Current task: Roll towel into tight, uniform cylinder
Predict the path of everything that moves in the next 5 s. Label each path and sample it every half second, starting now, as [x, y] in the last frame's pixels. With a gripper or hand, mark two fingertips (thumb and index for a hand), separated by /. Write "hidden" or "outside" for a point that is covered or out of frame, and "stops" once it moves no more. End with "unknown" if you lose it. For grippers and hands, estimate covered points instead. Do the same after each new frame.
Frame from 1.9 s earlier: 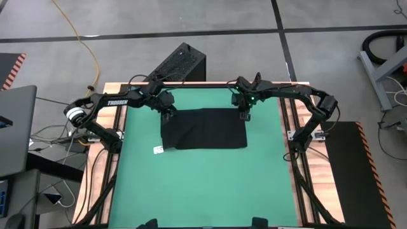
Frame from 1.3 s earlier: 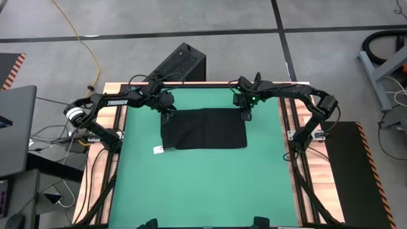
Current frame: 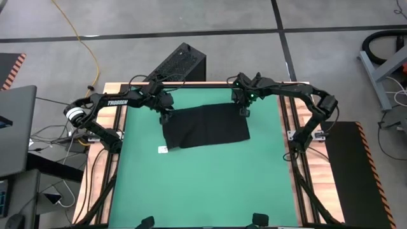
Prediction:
black towel with white tag: [206, 125] [206, 125] [206, 125] [205, 125] [204, 123] [204, 114] [203, 105] [208, 101] [220, 102] stops
robot's left gripper: [173, 108]/[175, 114] [168, 106]/[170, 110] [167, 110]/[168, 115] [165, 113]/[165, 113] [167, 107]/[167, 107] [165, 104]/[165, 104] [165, 94]/[165, 94] [159, 86]/[159, 86] [178, 101]/[178, 101] [187, 104]/[186, 109] [190, 105]/[189, 109]
robot's right gripper: [238, 104]/[238, 103] [237, 104]/[237, 104] [237, 104]/[237, 104] [237, 104]/[237, 104] [236, 103]/[236, 103] [236, 97]/[236, 97] [239, 87]/[239, 87] [248, 77]/[248, 77] [246, 80]/[246, 79] [247, 81]/[247, 81] [246, 84]/[246, 84]

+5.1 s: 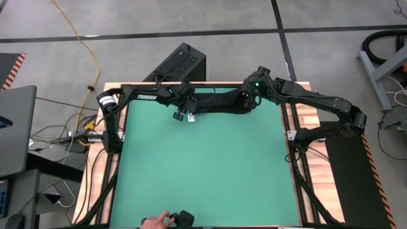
black towel with white tag: [220, 102] [219, 103] [216, 105] [212, 114] [210, 129] [208, 129] [207, 130] stops
human hand: [174, 219]/[168, 212] [168, 221]/[164, 216] [164, 223]/[163, 218] outside outside outside outside outside outside outside outside
robot's left gripper: [191, 104]/[189, 108] [187, 103]/[187, 103] [183, 96]/[183, 96] [176, 114]/[176, 114] [175, 142]/[175, 142] [172, 132]/[172, 132] [174, 135]/[174, 135] [173, 132]/[173, 135] [168, 137]/[167, 141] [168, 135]/[167, 139] [171, 134]/[170, 138]
robot's right gripper: [246, 84]/[246, 84] [244, 86]/[244, 86] [243, 88]/[243, 88] [243, 99]/[243, 98] [242, 117]/[243, 117] stops

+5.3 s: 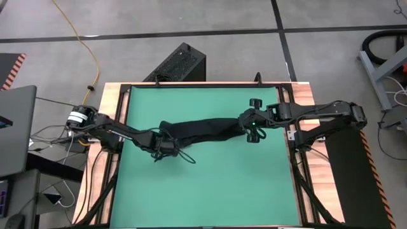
black towel with white tag: [203, 130] [205, 130] [204, 130] [203, 126] [203, 120] [203, 114] [201, 113] [202, 131] [201, 139] [201, 140] [202, 135]
robot's left gripper: [169, 135]/[167, 139] [174, 139]/[173, 143] [171, 135]/[170, 138] [175, 135]/[174, 138] [174, 132]/[174, 132] [162, 106]/[162, 106] [154, 98]/[154, 98] [161, 136]/[161, 136] [156, 131]/[156, 131] [159, 121]/[159, 121] [159, 115]/[159, 115]
robot's right gripper: [242, 120]/[242, 120] [242, 120]/[242, 120] [242, 121]/[242, 121] [242, 121]/[242, 121] [242, 119]/[242, 119] [248, 101]/[248, 101] [249, 101]/[249, 101] [247, 138]/[247, 138] [252, 133]/[252, 133] [243, 122]/[244, 122] [243, 115]/[244, 114]

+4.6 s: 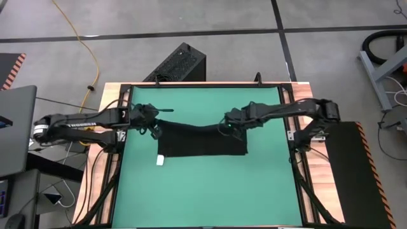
black towel with white tag: [202, 139] [203, 133] [203, 132] [203, 132] [203, 132] [203, 132] [203, 132] [205, 133] stops
robot's left gripper: [160, 120]/[160, 120] [159, 114]/[160, 116] [164, 125]/[166, 130] [170, 140]/[170, 140] [163, 134]/[163, 134] [176, 128]/[176, 128] [177, 129]/[177, 129] [177, 130]/[177, 130] [179, 134]/[179, 134] [177, 138]/[177, 138] [171, 136]/[171, 136]
robot's right gripper: [243, 120]/[243, 120] [243, 115]/[245, 112] [240, 112]/[242, 108] [242, 130]/[243, 126] [238, 133]/[239, 129] [229, 118]/[230, 114] [237, 114]/[238, 108] [241, 116]/[242, 112] [243, 130]/[244, 129] [239, 137]/[239, 137] [240, 135]/[240, 134]

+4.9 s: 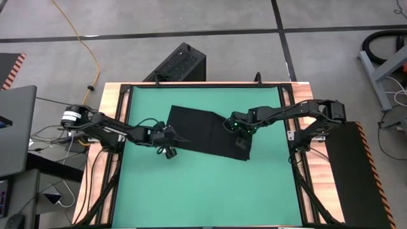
black towel with white tag: [209, 132] [205, 132] [202, 132] [202, 132] [200, 135] [194, 137] [187, 139] [186, 140] [186, 140] [187, 141] [188, 143]
robot's left gripper: [172, 140]/[172, 140] [165, 115]/[165, 115] [204, 133]/[204, 133] [221, 150]/[221, 150] [212, 161]/[212, 161] [190, 159]/[190, 159] [175, 170]/[175, 170] [173, 115]/[173, 115] [176, 102]/[176, 102] [182, 105]/[182, 105] [204, 111]/[204, 111]
robot's right gripper: [240, 135]/[240, 134] [239, 135]/[240, 135] [240, 130]/[240, 129] [237, 130]/[238, 129] [237, 132]/[238, 131] [236, 147]/[237, 143] [221, 148]/[220, 143] [217, 133]/[217, 129] [217, 132]/[218, 128] [216, 137]/[217, 132] [216, 140]/[217, 135]

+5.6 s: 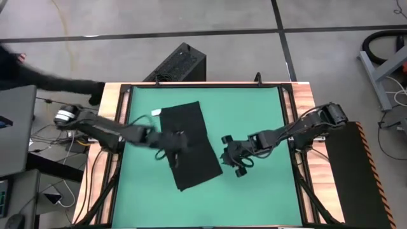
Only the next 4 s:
robot's left gripper: [191, 147]/[191, 147] [180, 161]/[180, 161] [177, 171]/[177, 171] [175, 184]/[175, 184] [177, 188]/[175, 194] [178, 186]/[175, 191] [179, 185]/[176, 190] [180, 186]/[177, 191] [182, 190]/[179, 195]
robot's right gripper: [221, 163]/[219, 158] [213, 168]/[212, 163] [209, 185]/[208, 179] [206, 189]/[205, 183] stops

